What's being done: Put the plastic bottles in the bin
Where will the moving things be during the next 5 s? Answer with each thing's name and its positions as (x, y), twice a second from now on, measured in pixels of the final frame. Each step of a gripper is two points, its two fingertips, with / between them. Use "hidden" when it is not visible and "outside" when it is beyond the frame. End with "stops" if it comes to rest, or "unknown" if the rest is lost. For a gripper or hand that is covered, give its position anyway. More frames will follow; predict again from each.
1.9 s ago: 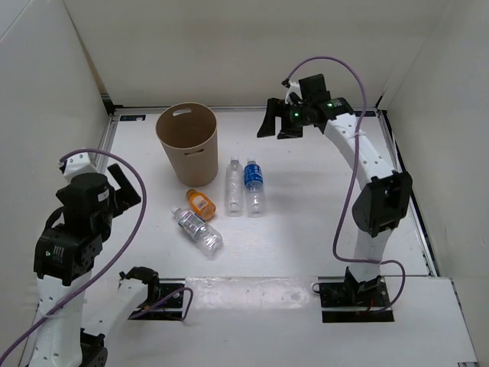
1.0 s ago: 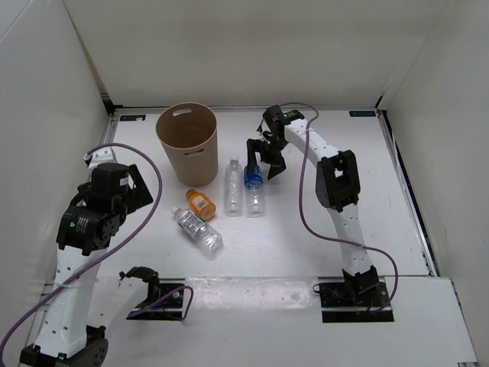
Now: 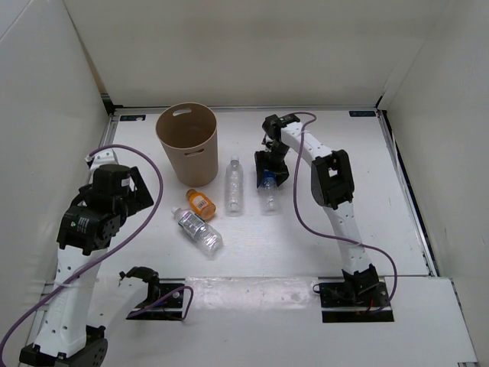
clear bottle with blue label: (268, 186) (260, 102) (196, 94) (184, 143) (183, 152) stops
clear unlabeled bottle: (235, 186) (235, 186) (235, 186) (235, 186) (235, 186) (235, 186) (234, 189) (236, 191) (238, 193) (238, 192) (251, 144)
robot's right gripper: (259, 187)/(275, 189) (250, 107)/(263, 113) (184, 91)/(194, 93) (176, 103)/(195, 100) (206, 88)/(228, 87) (246, 124)/(264, 136) (232, 180)/(250, 192) (232, 182)/(247, 193) (231, 185)/(247, 196) (232, 187)/(245, 196) (249, 152)/(258, 163)

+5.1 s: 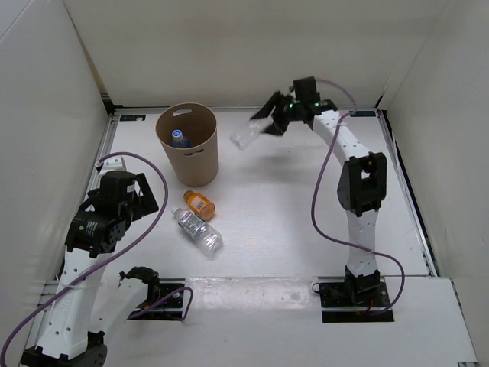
clear unlabeled bottle: (254, 129) (218, 65) (214, 89) (207, 115) (194, 152) (184, 157) stops
clear bottle with white and navy label: (199, 231) (199, 231) (199, 231) (199, 231) (199, 231) (199, 231) (199, 231) (199, 231) (197, 229) (194, 223) (175, 199)
robot's left gripper: (119, 210)/(149, 200) (120, 210)/(150, 200) (121, 210)/(150, 200) (121, 210)/(151, 200) (124, 210)/(153, 200) (148, 209)/(170, 193) (174, 222)/(191, 203) (176, 225)/(193, 207) (181, 228)/(195, 213) (180, 226)/(194, 211) (159, 200)/(177, 190)
robot's right gripper: (250, 120)/(259, 132) (210, 62)/(223, 63) (200, 97)/(216, 92) (199, 100)/(217, 94) (231, 90)/(254, 88) (322, 93)/(349, 99) (346, 98)/(366, 112) (340, 108)/(360, 121) (336, 114)/(357, 127) stops

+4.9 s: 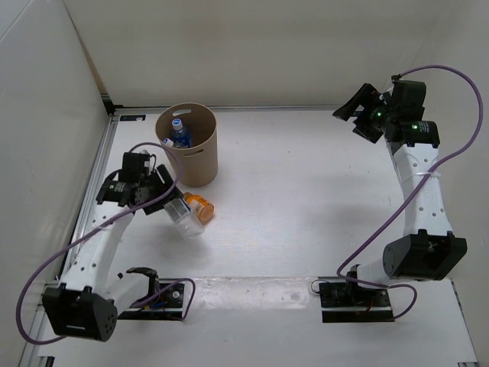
clear bottle with white and navy label: (180, 212) (146, 127) (167, 106) (185, 120) (195, 128) stops
small orange bottle: (199, 206) (199, 206) (199, 206) (199, 206) (199, 206) (199, 206) (199, 206) (202, 204) (183, 185) (158, 130) (176, 129)
robot's left gripper: (164, 206)/(182, 195) (120, 111)/(143, 101) (146, 92)/(167, 83) (171, 102)/(192, 95) (132, 102)/(163, 94) (162, 196)/(179, 178) (186, 212)/(200, 192) (196, 210)/(206, 195) (174, 191)/(187, 177) (146, 131)/(165, 122) (165, 120)/(184, 112)
robot's right gripper: (335, 113)/(354, 128) (334, 115)/(352, 130) (337, 118)/(354, 134) (339, 116)/(355, 132) (339, 117)/(354, 134) (338, 118)/(352, 135) (343, 123)/(359, 140) (348, 129)/(363, 146) (345, 135)/(360, 153) (343, 135)/(357, 152) (346, 134)/(361, 151)

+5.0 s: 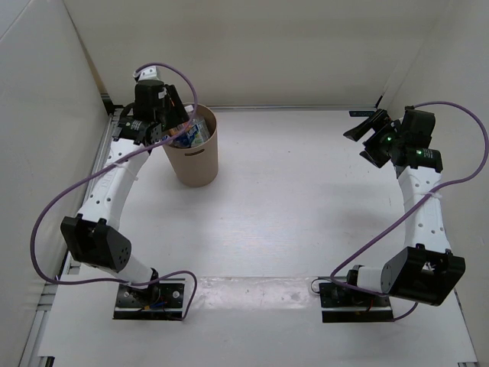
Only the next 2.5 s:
small orange bottle: (176, 128) (188, 141) stops
robot's left gripper: (165, 120)/(184, 112) (139, 120)/(168, 112) (123, 208)/(148, 195) (136, 203)/(162, 194) (140, 189)/(165, 181) (135, 188)/(161, 181)
robot's right gripper: (346, 134)/(361, 151) (346, 135)/(361, 153) (344, 141)/(360, 158) (346, 171)/(368, 184) (352, 194)/(377, 205) (344, 196)/(371, 204)

